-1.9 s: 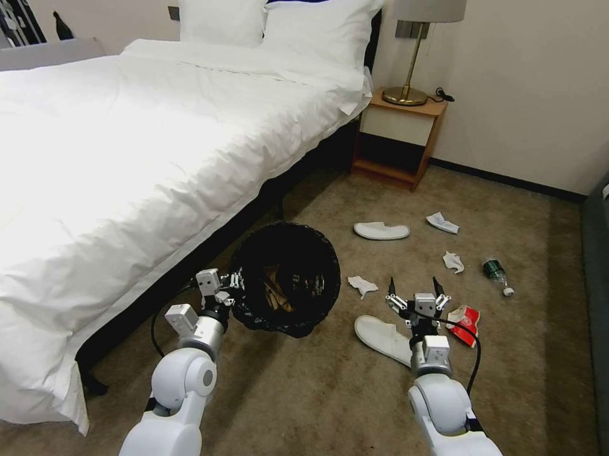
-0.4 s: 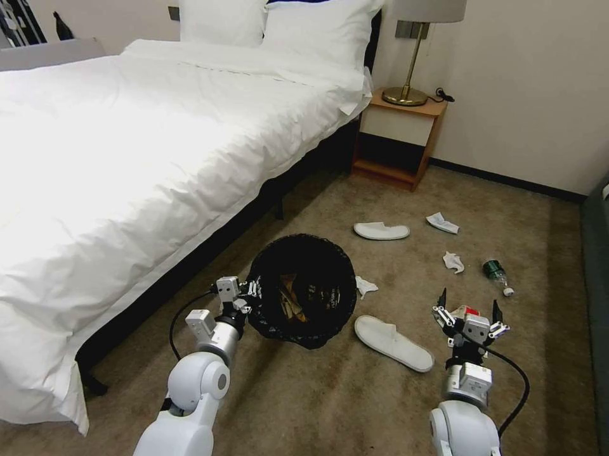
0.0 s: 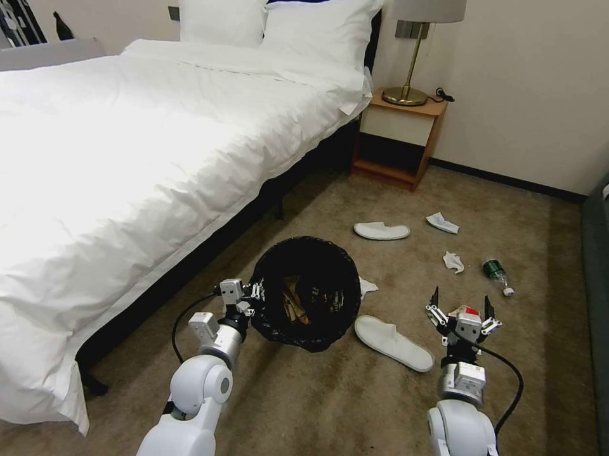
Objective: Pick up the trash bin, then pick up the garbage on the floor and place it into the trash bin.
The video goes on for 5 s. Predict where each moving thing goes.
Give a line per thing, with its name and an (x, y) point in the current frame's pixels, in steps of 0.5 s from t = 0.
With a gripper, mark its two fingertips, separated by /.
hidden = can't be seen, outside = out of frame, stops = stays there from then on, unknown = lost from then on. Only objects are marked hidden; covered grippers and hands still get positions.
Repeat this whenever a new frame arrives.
black trash bin: (305, 294) (303, 295) (302, 296) (302, 296) (303, 295) (302, 297) (304, 301) (306, 304) stops
white slipper: (392, 343) (393, 356) (394, 359) (393, 360) (389, 388) stops
red and white paper wrapper: (463, 325) (467, 338) (468, 342) (468, 342) (469, 366) stops
robot's left gripper: (262, 273)/(264, 273) (260, 275)/(261, 275) (259, 276)/(260, 276) (259, 276)/(260, 276) (259, 276)/(261, 276) (259, 277)/(260, 277) (260, 280)/(261, 280) (263, 283)/(265, 283) stops
robot's right gripper: (486, 299)/(437, 289) (485, 298)/(436, 289) (478, 296)/(429, 289) (476, 294)/(427, 288) (476, 295)/(427, 289) (473, 295)/(425, 298) (455, 314)/(419, 336) (431, 352)/(409, 383) (424, 358)/(404, 387) (414, 358)/(396, 388) (404, 355)/(386, 383)

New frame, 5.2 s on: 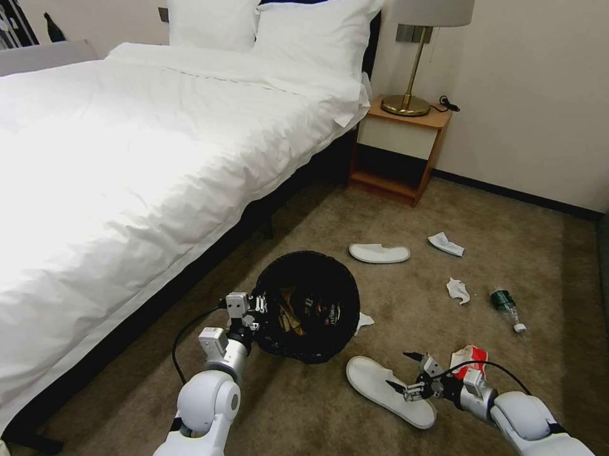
black trash bin: (306, 307) (308, 307) (307, 308) (304, 310) (304, 310) (304, 309) (304, 308) (304, 309) (303, 310) (304, 313) (309, 332)
white slipper: (389, 391) (389, 391) (389, 391) (389, 391) (389, 392) (390, 394) (390, 394) (391, 388) (396, 371) (408, 333) (412, 272)
robot's left gripper: (264, 286)/(265, 285) (265, 285)/(266, 285) (264, 286)/(265, 286) (260, 289)/(261, 289) (260, 288)/(261, 288) (261, 288)/(263, 288) (260, 286)/(262, 286) (261, 285)/(262, 285) (261, 288)/(263, 288) (262, 293)/(263, 293) (269, 309)/(270, 309)
robot's right gripper: (405, 355)/(387, 382) (400, 353)/(382, 379) (389, 352)/(371, 376) (377, 356)/(358, 379) (374, 367)/(355, 388) (377, 374)/(366, 384) (374, 377)/(374, 377) (378, 377)/(377, 377) (387, 346)/(387, 346) (408, 311)/(408, 311) (416, 251)/(416, 251)

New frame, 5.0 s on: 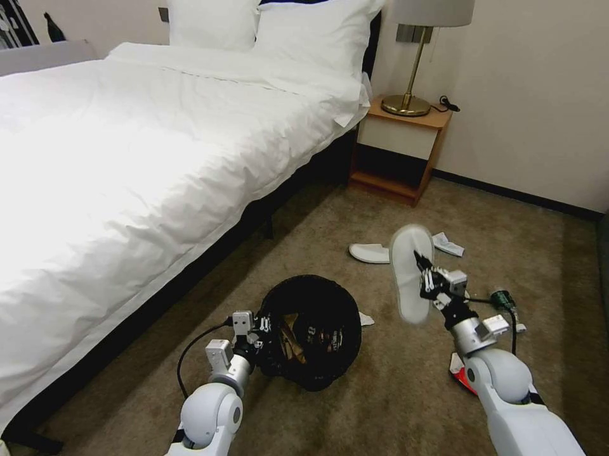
black trash bin: (309, 332) (322, 338) (338, 347) (348, 352) (353, 351) (353, 340) (354, 328) (352, 320) (349, 321) (343, 324) (330, 321)
white slipper: (412, 272) (407, 238) (391, 231) (373, 240) (360, 250) (355, 269) (351, 288) (345, 304) (340, 312) (332, 318) (318, 316)
robot's left gripper: (269, 309)/(270, 309) (282, 326)/(283, 326) (300, 338)/(300, 338) (310, 337)/(311, 337) (312, 333)/(312, 333) (313, 319)/(314, 318) (314, 308)/(315, 308) (307, 301)/(308, 301) (306, 306)/(306, 305) (301, 309)/(302, 309) (290, 314)/(290, 314)
robot's right gripper: (416, 251)/(416, 251) (416, 211)/(416, 211) (400, 210)/(400, 210) (378, 220)/(378, 220) (368, 226)/(368, 226) (357, 247)/(357, 247) (352, 265)/(351, 266) (351, 282)/(347, 284) (364, 274)/(338, 288) (376, 269)/(335, 290) (402, 232)/(357, 254)

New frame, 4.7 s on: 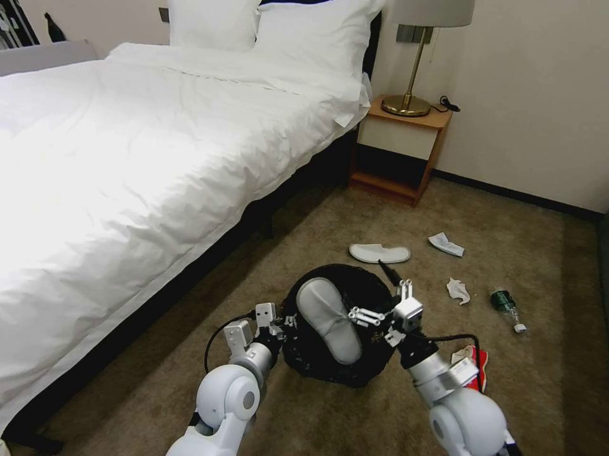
black trash bin: (340, 325) (323, 318) (311, 312) (313, 312) (315, 312) (316, 313) (317, 314) (315, 315) stops
white slipper: (328, 320) (311, 313) (298, 308) stops
robot's left gripper: (295, 312)/(295, 312) (285, 315)/(285, 315) (266, 300)/(266, 300) (269, 299)/(270, 299) (270, 302)/(271, 302) (271, 301)/(271, 301) (272, 304)/(272, 304) (271, 305)/(271, 304) stops
robot's right gripper: (383, 259)/(342, 281) (413, 222)/(367, 245) (449, 249)/(401, 254) (486, 305)/(440, 298) (490, 350)/(445, 338) (497, 362)/(453, 349) (494, 365)/(452, 355) (486, 361)/(447, 351) (492, 366)/(454, 356) (496, 379)/(462, 370) (480, 372)/(467, 369)

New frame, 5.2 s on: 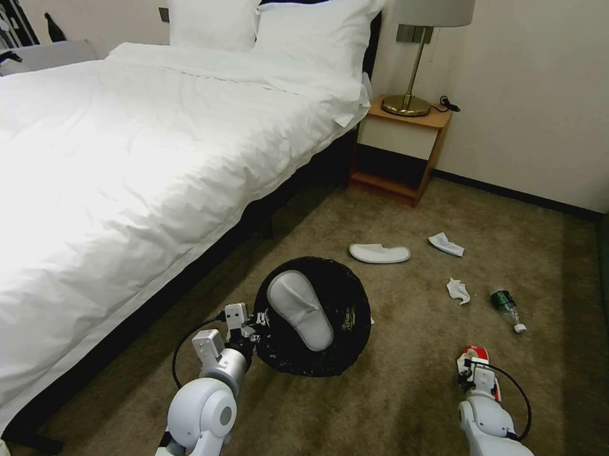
black trash bin: (312, 316) (313, 318) (313, 322) (324, 332) (355, 348) (355, 349) (346, 346) (346, 343) (347, 340) stops
white slipper: (300, 310) (300, 312) (301, 316) (311, 326) (345, 344) (347, 345) (340, 343) (338, 340) (337, 339) (335, 337) (333, 336)
red and white paper wrapper: (478, 370) (480, 369) (484, 323) (460, 254) (416, 235) (387, 249) (364, 269) (351, 290) (345, 307) (348, 339) (349, 351)
robot's left gripper: (268, 305)/(268, 305) (268, 306)/(268, 306) (269, 310)/(269, 310) (279, 319)/(279, 319) (314, 332)/(314, 332) (320, 337)/(321, 337) (306, 332)/(306, 331) (303, 326)/(304, 326) stops
robot's right gripper: (477, 370)/(473, 369) (476, 366)/(475, 366) (481, 331)/(481, 331) (456, 259)/(456, 259) (414, 244)/(414, 245) (378, 264)/(378, 264) (358, 285)/(358, 285) (349, 310)/(349, 310) (343, 323)/(343, 323) (351, 319)/(333, 330) (369, 308)/(329, 332)

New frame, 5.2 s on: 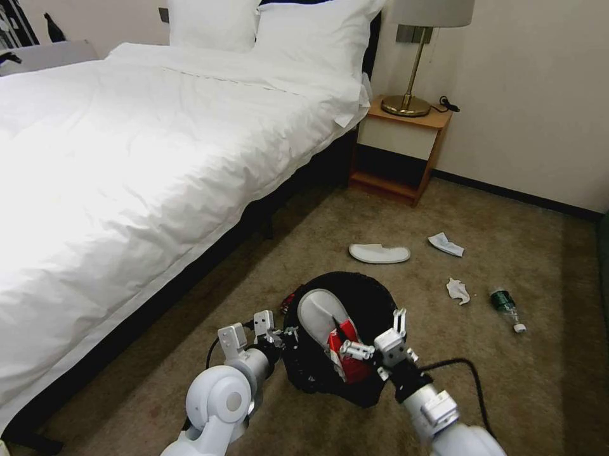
black trash bin: (342, 338) (338, 344) (321, 321) (306, 290) (308, 293) (314, 305) (319, 313) (322, 316) (324, 312) (322, 288) (322, 285)
white slipper: (332, 335) (327, 340) (308, 313) (292, 278) (294, 281) (300, 294) (304, 302) (306, 304) (308, 298) (306, 275) (307, 273)
red and white paper wrapper: (349, 352) (342, 359) (321, 331) (307, 296) (309, 300) (313, 312) (317, 320) (320, 322) (322, 316) (322, 293) (322, 291)
robot's left gripper: (299, 326)/(299, 326) (297, 337)/(298, 336) (278, 305)/(278, 305) (257, 270)/(257, 270) (263, 274)/(263, 274) (266, 287)/(266, 287) (271, 295)/(271, 295) (273, 297)/(274, 297) (276, 294)/(277, 294) (272, 266)/(272, 266) (274, 265)/(274, 265)
robot's right gripper: (377, 292)/(335, 317) (407, 236)/(359, 263) (453, 238)/(399, 244) (470, 288)/(418, 285) (465, 307)/(415, 304) (455, 304)/(407, 303) (454, 302)/(407, 301) (451, 298)/(403, 299) (445, 304)/(398, 309) (426, 339)/(392, 361) (406, 364)/(383, 400)

